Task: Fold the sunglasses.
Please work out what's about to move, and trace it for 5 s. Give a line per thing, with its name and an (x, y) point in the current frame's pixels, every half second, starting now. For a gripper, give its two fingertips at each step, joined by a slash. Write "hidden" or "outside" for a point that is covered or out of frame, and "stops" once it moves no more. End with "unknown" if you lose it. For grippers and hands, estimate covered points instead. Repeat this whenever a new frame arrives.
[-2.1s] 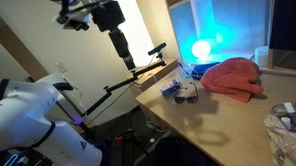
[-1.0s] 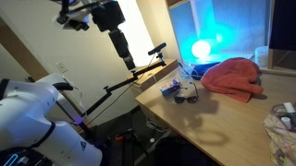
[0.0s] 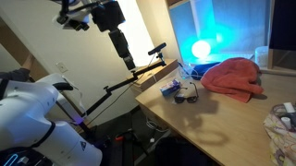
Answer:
gripper: (133, 68)/(131, 61) (133, 68)/(131, 61) (135, 58)/(131, 58) (142, 44)/(134, 49) (156, 42)/(146, 47) (159, 44)/(148, 48) (159, 50)/(149, 53) (161, 65)/(149, 67) (168, 73)/(157, 73) (176, 81)/(163, 81) (178, 81)/(166, 80)

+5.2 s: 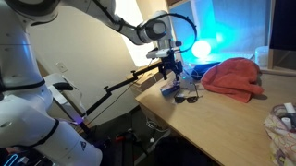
gripper: (178, 80)/(166, 80) (175, 81)/(170, 80) (175, 84)/(175, 84) (179, 83)/(179, 83) (181, 82)/(177, 81) (182, 82)/(175, 81) (183, 84)/(171, 83) (188, 88)/(178, 86) (184, 86)/(181, 85) (181, 82)/(181, 82) (178, 83)/(178, 83)

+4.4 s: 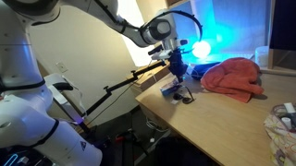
gripper: (181, 82)/(181, 82) (179, 83)/(179, 83) (179, 86)/(179, 86) (181, 90)/(181, 90) (183, 92)/(183, 92) (184, 94)/(184, 94) (185, 95)/(185, 94) (186, 87)/(186, 87) (185, 75)/(184, 75) (192, 78)/(191, 78) (196, 87)/(196, 87)

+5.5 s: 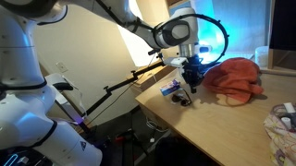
black sunglasses: (182, 98) (182, 98) (182, 98) (182, 98) (182, 98) (182, 98) (181, 98) (183, 94) (186, 87) (192, 78) (194, 75)
gripper: (194, 93)/(194, 92) (196, 92)/(191, 90) (197, 90)/(186, 86) (191, 93)/(179, 89) (190, 94)/(179, 91) (185, 95)/(181, 94) (184, 95)/(183, 95) (185, 89)/(184, 88) (188, 82)/(187, 82) (195, 77)/(195, 77) (202, 74)/(202, 73)

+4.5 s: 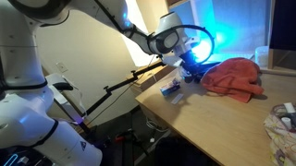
black sunglasses: (192, 77) (194, 75) (196, 74) (193, 72) (188, 72) (190, 74) (195, 83) (202, 91) (203, 95) (201, 98) (199, 100)
red towel: (233, 79) (235, 81) (237, 82) stops
gripper: (196, 77)/(195, 77) (203, 74)/(202, 73) (207, 73)/(207, 73) (210, 72)/(209, 71) (200, 71)/(199, 71) (193, 72)/(192, 72) (196, 80)/(196, 80) (203, 86)/(202, 86) (198, 88)/(198, 88) (196, 94)/(195, 94) (197, 95)/(196, 95)

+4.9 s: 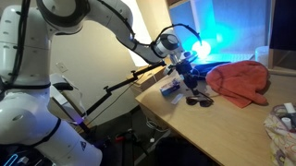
gripper: (197, 95)/(196, 95) (198, 92)/(194, 93) (200, 87)/(194, 88) (204, 83)/(196, 82) (191, 90)/(190, 90) (186, 96)/(186, 96) (186, 97)/(186, 97) (186, 98)/(185, 98) (185, 98)/(185, 98) (185, 99)/(185, 99) (187, 94)/(186, 94)

